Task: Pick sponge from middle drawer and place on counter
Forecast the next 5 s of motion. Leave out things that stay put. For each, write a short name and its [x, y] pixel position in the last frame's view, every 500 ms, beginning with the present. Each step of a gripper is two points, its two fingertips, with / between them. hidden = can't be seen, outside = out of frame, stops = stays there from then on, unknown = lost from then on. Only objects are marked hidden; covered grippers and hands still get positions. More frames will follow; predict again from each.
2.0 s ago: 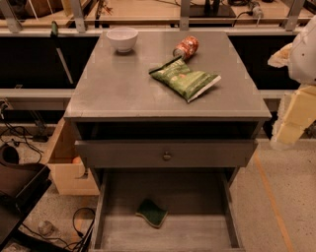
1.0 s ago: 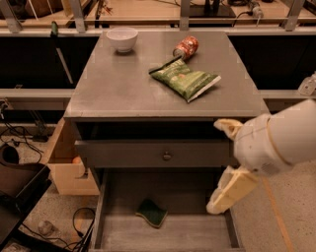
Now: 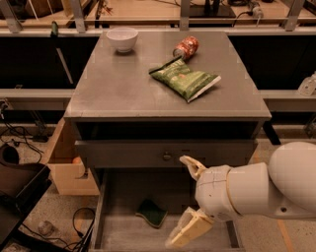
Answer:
robot gripper with cream fingers: [181, 158]/[169, 245] [167, 165]/[148, 239] [154, 172]/[134, 233] [157, 177]/[134, 228] [160, 185]/[135, 229] [162, 182]/[138, 225] [164, 181]/[145, 223] [173, 190]/[153, 233] [174, 196]/[153, 239] [172, 201]/[148, 243] [168, 200]/[144, 242]

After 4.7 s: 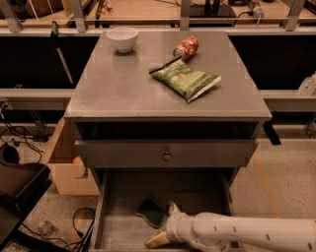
green and yellow sponge: [152, 213] [152, 213] [152, 213] [150, 213] [149, 212] [149, 211] [149, 211] [153, 210] [165, 211] [168, 198] [157, 169]
robot gripper with cream fingers: [171, 202]/[147, 244] [167, 199]/[143, 241] [164, 198]/[140, 239] [162, 200]/[141, 233] [159, 203]/[142, 227] [157, 204]/[143, 222] [157, 205]/[144, 221] [160, 202]/[149, 221] [171, 202]/[161, 225] [175, 187]/[165, 213] [166, 158]/[154, 185]

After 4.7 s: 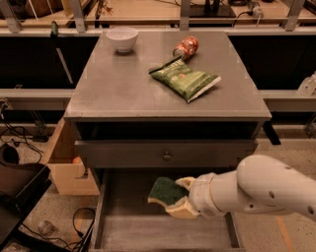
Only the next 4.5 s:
green and yellow sponge: [169, 193] [151, 156] [134, 119] [121, 94] [117, 87] [110, 78] [104, 74] [98, 71] [95, 73] [93, 73]
robot gripper with cream fingers: [176, 182]/[166, 209] [160, 146]/[148, 172] [144, 110]/[130, 136] [133, 86]/[117, 111] [126, 81]/[112, 103] [118, 74]/[106, 92] [111, 70]/[101, 86] [106, 67]/[96, 82] [104, 69]/[93, 84] [102, 69]/[91, 85]

